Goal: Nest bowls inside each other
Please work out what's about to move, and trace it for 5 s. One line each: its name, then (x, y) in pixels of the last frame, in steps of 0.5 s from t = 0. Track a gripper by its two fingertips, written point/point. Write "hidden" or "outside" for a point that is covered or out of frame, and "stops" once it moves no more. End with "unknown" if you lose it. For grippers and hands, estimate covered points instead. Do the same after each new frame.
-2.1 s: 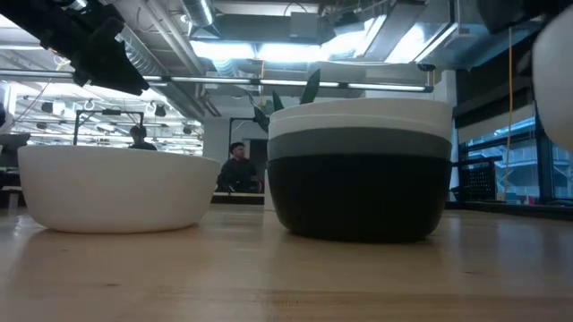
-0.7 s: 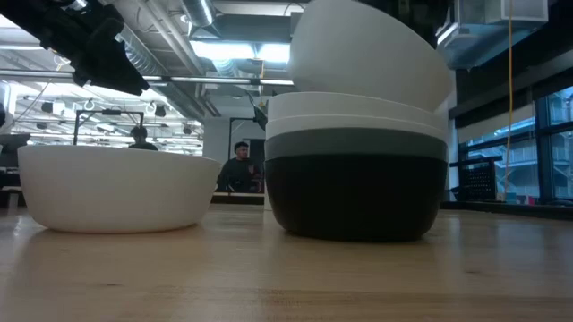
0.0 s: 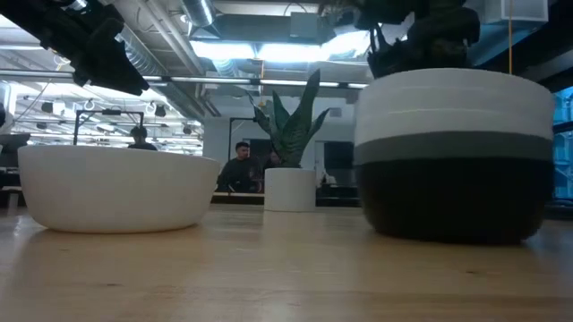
black bowl: (454, 200) (440, 200) stops
dark gray bowl: (454, 180) (440, 178) stops
white bowl: (454, 157) (440, 155) stops
white bowl: (454, 140) (441, 136) stops
white bowl: (455, 123) (441, 119) stops
white bowl: (118, 189) (118, 189) (118, 189) (118, 189) (118, 189) (118, 189) (118, 189) (118, 189) (118, 189) (115, 189) (130, 187)
robot's left gripper: (141, 93)/(147, 88) (141, 93)/(147, 88) (141, 93)/(147, 88) (141, 93)/(147, 88) (141, 93)/(147, 89) (159, 86)/(160, 80) (186, 101)/(185, 92) (195, 105)/(186, 95) (198, 150)/(186, 148) (195, 167)/(183, 168) (190, 169)/(190, 169)
robot's right gripper: (439, 138)/(439, 138) (410, 131)/(411, 134) (342, 98)/(344, 106) (289, 32)/(291, 39) (334, 35)/(335, 41) (384, 36)/(384, 43) (386, 40)/(385, 46) stops

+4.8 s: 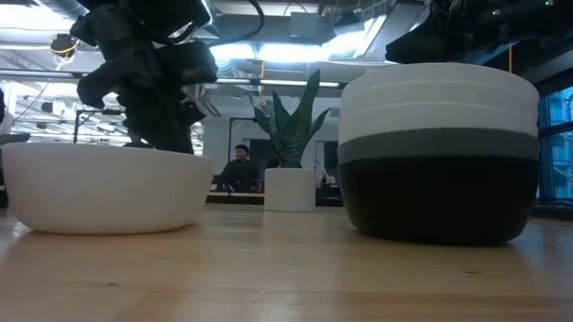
black bowl: (438, 200) (438, 200) (438, 200) (438, 200) (438, 200) (438, 200) (438, 200) (438, 200) (424, 200) (390, 199) (379, 198)
dark gray bowl: (438, 178) (438, 178) (438, 178) (438, 178) (438, 178) (438, 178) (438, 178) (438, 178) (424, 178) (391, 177) (379, 177)
white bowl: (438, 155) (438, 155) (438, 155) (438, 155) (438, 155) (438, 155) (438, 155) (438, 155) (424, 156) (390, 158) (379, 159)
white bowl: (439, 136) (439, 136) (439, 136) (439, 136) (439, 136) (439, 136) (439, 136) (439, 136) (425, 137) (389, 139) (377, 140)
white bowl: (440, 118) (440, 118) (440, 118) (440, 118) (440, 118) (440, 118) (440, 118) (440, 118) (425, 119) (388, 122) (375, 123)
white bowl: (107, 188) (163, 186) (209, 182) (228, 166) (253, 130) (294, 22) (353, 1) (399, 23) (410, 58) (382, 94) (373, 106)
robot's left gripper: (191, 167)/(188, 167) (192, 172)/(192, 172) (231, 138)/(231, 138) (233, 136)/(233, 136) (251, 114)/(251, 114) (291, 13)/(291, 13) outside (383, 20)/(383, 20) (382, 69)/(382, 69) (354, 90)/(354, 90) (364, 84)/(365, 82)
robot's right gripper: (386, 44)/(386, 50) (387, 46)/(386, 52) (388, 53)/(388, 59) (391, 61)/(390, 67) (393, 68)/(393, 74) (394, 69)/(393, 75) (394, 78)/(394, 83) (402, 99)/(403, 103) stops

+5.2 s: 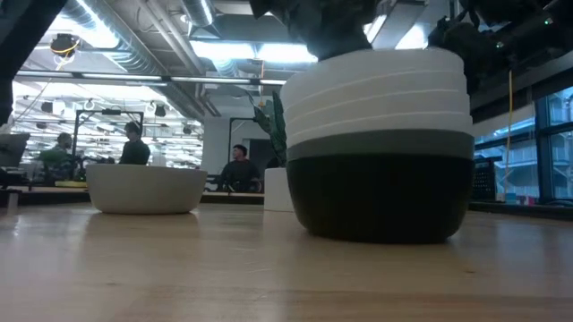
robot's left gripper: (376, 76)/(378, 70) (368, 9)/outside (253, 42)/(252, 36) (134, 30)/(129, 18) (26, 57)/(9, 44) outside outside outside outside outside (3, 168)/outside
robot's right gripper: (404, 102)/(405, 106) (404, 102)/(405, 106) (405, 102)/(405, 106) (401, 96)/(401, 100) (397, 89)/(398, 94) stops

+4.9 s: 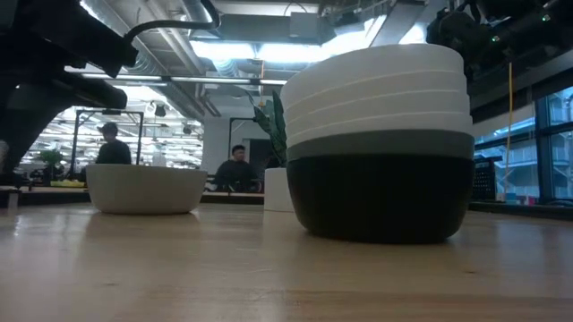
black bowl: (381, 198) (381, 198) (381, 198) (381, 198) (381, 198) (381, 198) (346, 197) (311, 195) (299, 195) (301, 195) (304, 196)
dark gray bowl: (381, 177) (381, 177) (381, 177) (381, 177) (381, 177) (381, 177) (346, 176) (311, 176) (299, 175) (301, 174) (304, 174)
white bowl: (380, 159) (380, 159) (380, 159) (380, 159) (380, 159) (380, 159) (345, 157) (310, 155) (298, 154) (301, 152) (304, 151)
white bowl: (378, 140) (378, 140) (378, 140) (378, 140) (378, 140) (378, 140) (343, 138) (308, 136) (296, 134) (299, 131) (302, 129)
white bowl: (376, 123) (376, 123) (376, 123) (376, 123) (376, 123) (376, 123) (341, 120) (306, 117) (294, 115) (296, 112) (299, 110)
white bowl: (373, 102) (373, 102) (373, 102) (373, 102) (373, 102) (373, 102) (338, 101) (303, 100) (291, 99) (294, 97) (297, 94)
white bowl: (0, 165) (0, 179) (38, 159) (178, 44) (290, 18) (340, 38) (318, 57) (295, 77) (288, 83) (291, 81) (294, 78)
robot's left gripper: (3, 168)/outside outside (67, 167)/(67, 167) (213, 65)/(213, 65) (279, 44)/(279, 44) (314, 65)/(314, 65) (305, 113)/(305, 113) (270, 123)/(270, 123) (284, 117)/(285, 112) (306, 79)/(306, 64) outside
robot's right gripper: (397, 90)/(398, 94) (397, 90)/(398, 94) (397, 90)/(398, 94) (400, 94)/(400, 99) (399, 93)/(400, 98) (399, 94)/(400, 98) (401, 97)/(402, 101) stops

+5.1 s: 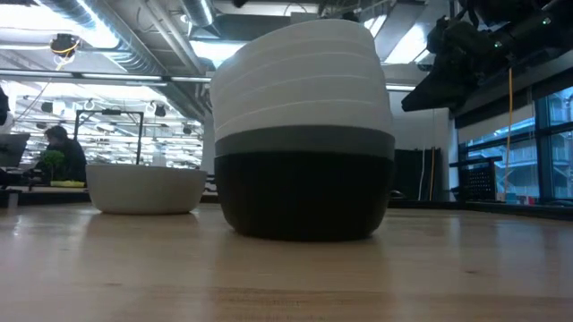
light gray bowl: (146, 189) (146, 189) (146, 189) (146, 189) (146, 189) (146, 189) (146, 189) (148, 189) (152, 190) (203, 92) (242, 15)
robot's left gripper: outside (192, 57)/(194, 52) (185, 96)/(187, 96) (169, 139)/(173, 139) (152, 153)/(158, 154) (137, 169)/(142, 171) (135, 177)/(139, 178) (139, 177)/(139, 177) (146, 174)/(146, 174) (187, 115)/(187, 115) (236, 37)/(236, 37)

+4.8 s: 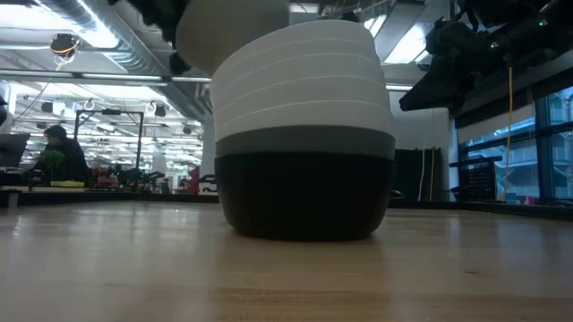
black bowl: (304, 196) (304, 196) (304, 196) (267, 194) (265, 194) (272, 195) (280, 195) stops
dark gray bowl: (304, 174) (304, 174) (304, 174) (267, 172) (265, 172) (272, 170) (280, 168) stops
white bowl: (304, 150) (304, 150) (304, 150) (267, 149) (265, 149) (272, 146) (280, 143) stops
white bowl: (303, 129) (303, 129) (303, 129) (264, 128) (262, 128) (270, 123) (278, 118) stops
white bowl: (300, 109) (300, 109) (300, 109) (261, 107) (260, 107) (267, 102) (275, 96) stops
white bowl: (297, 94) (297, 94) (297, 94) (258, 90) (257, 90) (265, 84) (272, 77) stops
white bowl: (295, 78) (295, 78) (295, 78) (254, 72) (253, 72) (261, 65) (268, 58) stops
light gray bowl: (233, 33) (264, 13) (278, 43) (251, 59) (251, 58) (257, 50) (263, 43) stops
robot's left gripper: (223, 61)/(223, 61) (263, 34)/(263, 34) (267, 94)/(267, 94) (241, 118)/(241, 118) (244, 118)/(245, 115) (259, 102)/(260, 93) (293, 68)/(293, 48) (267, 2)/outside (215, 33)/(219, 27) (173, 71)/(179, 68) (165, 90)/(172, 88)
robot's right gripper: (400, 99)/(401, 103) (400, 98)/(401, 103) (400, 98)/(401, 103) (400, 98)/(401, 103) (400, 98)/(401, 103) (400, 98)/(401, 103) (400, 98)/(401, 103) (400, 92)/(400, 96) (398, 56)/(400, 59) (401, 71)/(403, 73) (405, 85)/(408, 87)

